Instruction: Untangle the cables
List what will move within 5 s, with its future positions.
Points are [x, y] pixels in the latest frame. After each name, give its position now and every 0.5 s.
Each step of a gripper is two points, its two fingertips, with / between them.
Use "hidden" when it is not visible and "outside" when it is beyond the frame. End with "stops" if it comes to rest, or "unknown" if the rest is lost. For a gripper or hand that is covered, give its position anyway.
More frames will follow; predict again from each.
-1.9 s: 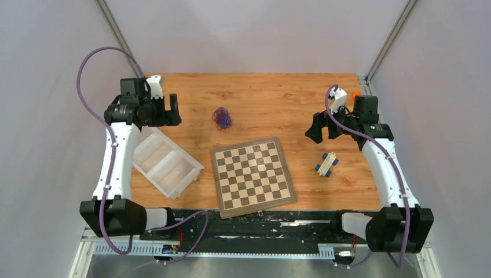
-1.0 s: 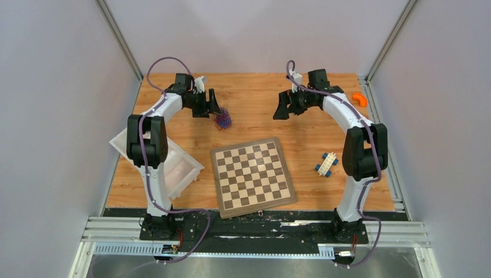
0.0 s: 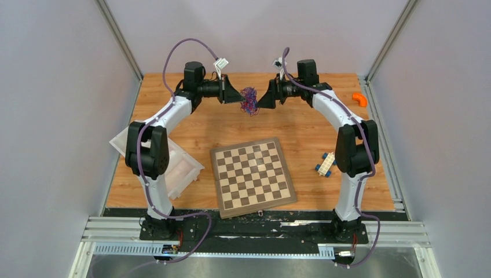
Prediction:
tangled multicolour cable bundle: [249, 101] [250, 94] [276, 88] [256, 97] [258, 98] [232, 89] [240, 90] [257, 95] [242, 94] [242, 98] [258, 93]
thin red cable: [249, 101] [250, 94] [275, 89] [256, 97] [258, 98] [232, 92] [240, 91] [256, 96] [240, 93] [241, 92] [255, 87]
thin blue cable: [249, 101] [250, 94] [277, 88] [257, 96] [257, 96] [230, 88] [237, 88] [255, 94] [239, 90] [239, 89] [255, 86]
thin dark purple cable: [249, 101] [250, 94] [271, 88] [254, 99] [258, 98] [293, 81] [296, 119] [296, 124] stops
robot's left gripper: [246, 99]/[246, 99] [247, 89]/[247, 89] [230, 91]/[230, 91] [239, 84]/[246, 98] [251, 101]/[251, 101] [219, 92]/[219, 92] [234, 92]/[234, 92] [253, 93]/[253, 93] [210, 93]/[211, 93] [235, 92]/[235, 92] [243, 87]/[246, 90]
robot's right gripper: [255, 106]/[261, 100] [255, 95]/[256, 95] [283, 89]/[283, 88] [262, 96]/[262, 96] [272, 92]/[272, 91] [315, 80]/[315, 80] [293, 94]/[304, 87] [263, 90]/[263, 89] [304, 77]/[305, 77] [271, 92]/[280, 81] [258, 91]/[259, 91]

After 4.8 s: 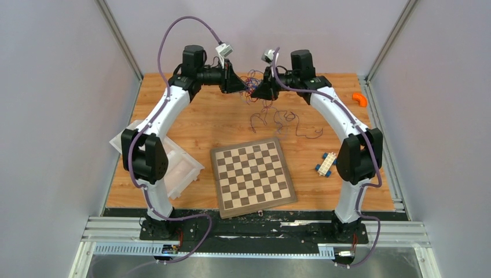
tangled multicolour cable bundle: [257, 92] [260, 95] [270, 95] [280, 100] [287, 103] [292, 103] [296, 98] [300, 94] [300, 104] [292, 116] [288, 114]
thin red cable: [254, 86] [256, 88] [260, 89] [258, 87] [239, 88] [216, 93] [203, 106] [192, 113] [184, 115] stops
thin blue cable: [253, 85] [258, 88] [267, 87] [279, 85] [270, 85] [256, 86] [250, 93] [236, 99] [220, 115] stops
robot's left gripper: [247, 86]/[248, 88] [243, 86]/[248, 93] [243, 88]/[243, 88] [217, 84]/[217, 84] [195, 80]/[195, 80] [175, 85]/[175, 85] [165, 103]/[165, 103] [164, 105]/[164, 105] [164, 111]/[164, 111] [176, 100]/[189, 106] [196, 93]/[208, 102]
robot's right gripper: [252, 95]/[253, 94] [258, 95]/[258, 94] [271, 90]/[272, 89] [294, 88]/[295, 88] [313, 87]/[314, 87] [319, 88]/[319, 88] [321, 80]/[321, 80] [320, 50]/[320, 49] [320, 43]/[321, 43] [292, 94]/[299, 89] [282, 112]/[283, 112]

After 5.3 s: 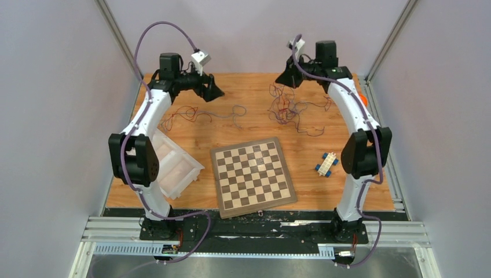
tangled multicolour cable bundle: [286, 107] [270, 102] [265, 96] [263, 90] [248, 110] [269, 117] stops
thin red cable: [185, 118] [185, 118] [185, 118] [185, 118] [185, 118] [185, 118] [185, 118] [184, 106] [175, 37] [193, 61] [200, 73]
thin blue cable: [220, 114] [220, 114] [220, 114] [220, 114] [219, 114] [218, 113] [218, 113] [217, 108] [203, 76] [201, 101] [204, 113]
robot's left gripper: [214, 82]/[225, 93] [262, 71]/[271, 86] [260, 95]/[260, 95] [243, 82]/[243, 82] [245, 80]/[245, 80] [214, 76]/[226, 84] [184, 102]/[196, 107] [192, 106]/[192, 106] [145, 13]/[145, 13] [183, 42]/[183, 42] [191, 35]/[191, 35]
robot's right gripper: [276, 82]/[276, 82] [266, 48]/[267, 47] [305, 10]/[305, 10] [359, 14]/[360, 14] [355, 35]/[357, 35] [304, 76]/[318, 69] [294, 86]/[307, 78] [287, 88]/[298, 80] [269, 94]/[279, 84] [240, 95]/[246, 81] [223, 107]/[227, 89]

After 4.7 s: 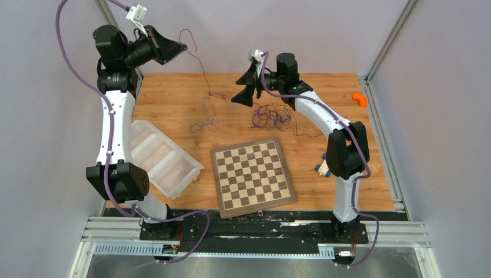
thin red cable: [203, 75] [199, 71] [206, 68] [215, 65] [214, 67] [212, 67] [208, 60] [208, 80] [213, 92] [218, 107] [218, 115]
thin blue cable: [206, 118] [203, 111] [209, 114] [217, 118] [224, 121] [232, 125] [241, 130] [236, 126] [234, 124] [232, 127] [231, 129]
robot's left gripper: [187, 45]/[187, 45] [190, 30]/[190, 30] [196, 30]/[196, 30] [208, 36]/[208, 36] [204, 31]/[204, 31] [169, 9]/[169, 9] outside [140, 14]/[140, 14] [172, 69]/[172, 69] [222, 103]/[222, 103] [227, 108]/[228, 111]
robot's right gripper: [231, 100]/[236, 84] [221, 104]/[225, 87] [211, 104]/[213, 89] [209, 103]/[210, 83] [213, 97]/[213, 96] [229, 107]/[229, 106] [253, 113]/[253, 112] [255, 106]/[255, 106] [240, 105]/[240, 104] [230, 112]/[230, 112] [228, 111]/[228, 110]

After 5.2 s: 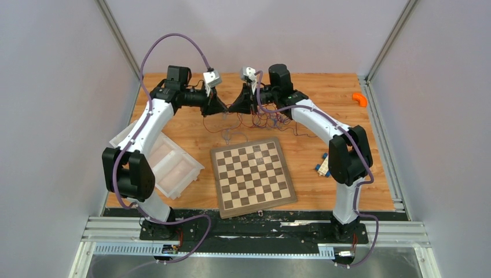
thin red cable: [219, 115] [206, 105] [211, 92] [204, 92] [173, 115] [168, 130] [180, 129] [180, 130] [180, 130] [167, 120] [126, 119]
thin blue cable: [231, 129] [224, 121] [223, 112] [227, 99] [258, 113] [265, 117] stops
robot's left gripper: [228, 110]/[228, 110] [212, 97]/[212, 97] [210, 80]/[210, 80] [203, 71]/[203, 71] [157, 89]/[157, 89] [144, 107]/[144, 107] [176, 112]/[181, 113] [173, 118]/[187, 127] [178, 125]/[183, 128] [164, 109]/[164, 109] [120, 111]/[120, 111]
robot's right gripper: [228, 111]/[228, 110] [246, 112]/[246, 111] [237, 120]/[241, 108] [218, 117]/[218, 116] [268, 96]/[269, 96] [257, 102]/[257, 102] [256, 104]/[256, 104] [256, 107]/[257, 107] stops

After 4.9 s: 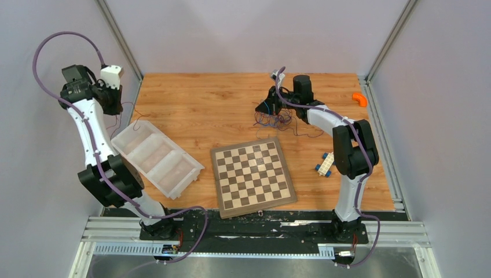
thin red cable: [125, 118] [132, 124] [140, 129] [140, 131] [138, 136] [138, 137] [138, 133] stops
thin blue cable: [265, 118] [265, 118] [265, 118] [265, 118] [265, 118] [265, 118] [265, 118] [264, 108] [257, 90] [242, 78] [241, 86]
translucent white compartment tray: [156, 159] [156, 159] [156, 159] [156, 159] [156, 159] [156, 159] [157, 154] [160, 147] stops
robot's left gripper: [123, 109]/[123, 109] [111, 126]/[111, 126] [136, 130]/[136, 130] [145, 121]/[145, 121] [144, 128]/[144, 128] [144, 141]/[144, 141] [149, 117]/[156, 125] [136, 96]/[150, 113] [184, 83]/[197, 99] [230, 85]/[240, 101] [217, 71]/[227, 92]
robot's right gripper: [255, 109]/[255, 109] [255, 111]/[255, 110] [256, 111]/[257, 110] [256, 110]/[257, 110] [257, 109]/[257, 109] [257, 108]/[257, 108] [257, 108]/[257, 108] [252, 95]/[253, 95] [239, 70]/[239, 69] [229, 53]/[229, 53] [224, 66]/[224, 66]

